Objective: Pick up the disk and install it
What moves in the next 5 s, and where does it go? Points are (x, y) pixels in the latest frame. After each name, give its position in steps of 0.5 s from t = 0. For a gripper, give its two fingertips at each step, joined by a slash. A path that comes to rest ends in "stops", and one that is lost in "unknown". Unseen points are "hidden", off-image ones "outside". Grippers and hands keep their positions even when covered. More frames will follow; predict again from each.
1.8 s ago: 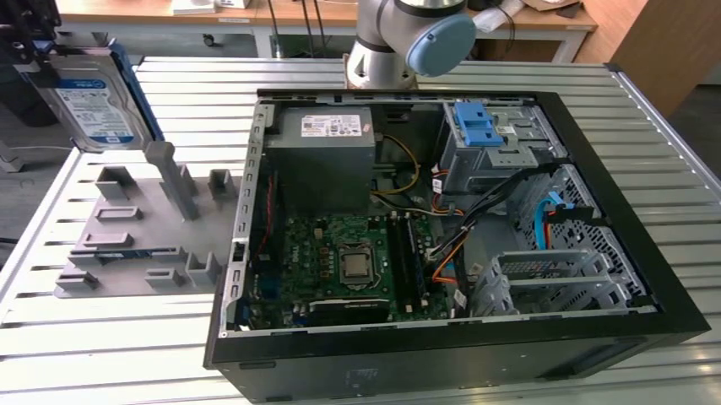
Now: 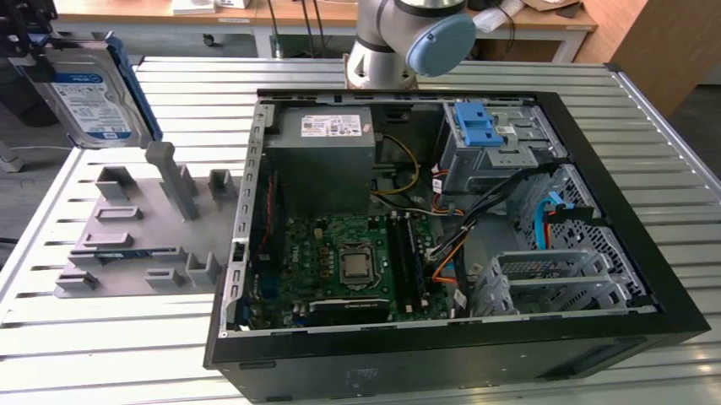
hard drive in blue caddy: (92, 96) (92, 94) (91, 93) (90, 91) (89, 90) (89, 88) (88, 87) stops
gripper: (58, 68)/(47, 81) (57, 66)/(46, 79) (56, 64)/(45, 77) (55, 63)/(44, 76) (54, 61)/(43, 74) (53, 60)/(42, 73) (52, 58)/(41, 72) stops

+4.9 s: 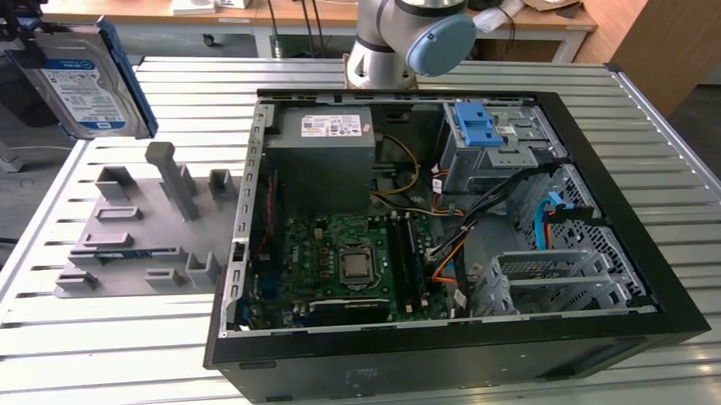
gripper: (49, 54)/(38, 67) (48, 52)/(36, 65) (47, 51)/(36, 64) (46, 49)/(35, 62) (46, 48)/(34, 61) (45, 48)/(33, 61) (44, 46)/(32, 59) (44, 46)/(32, 59) stops

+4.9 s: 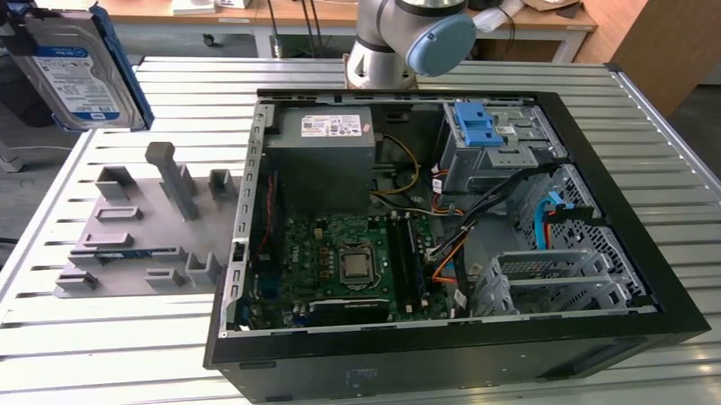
gripper: (41, 42)/(29, 55) (40, 40)/(28, 53) (39, 39)/(27, 52) (38, 38)/(26, 50) (38, 36)/(25, 49) (37, 35)/(24, 48) (36, 34)/(24, 46) stops

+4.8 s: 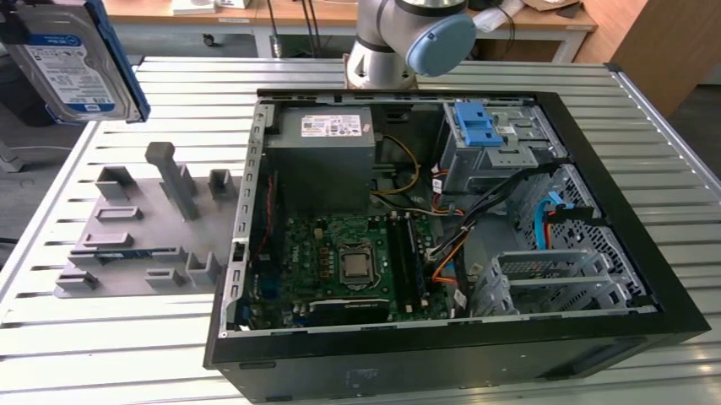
hard drive in blue caddy: (73, 60) (72, 58) (70, 55) (68, 51) (65, 46) (61, 39) (58, 31) (56, 26) (53, 21) (50, 15) (50, 13)
gripper: (34, 30)/(21, 43) (32, 28)/(19, 40) (29, 24)/(16, 36) (27, 19)/(13, 32) (23, 14)/(10, 26) (18, 6)/(4, 18) outside outside outside outside outside

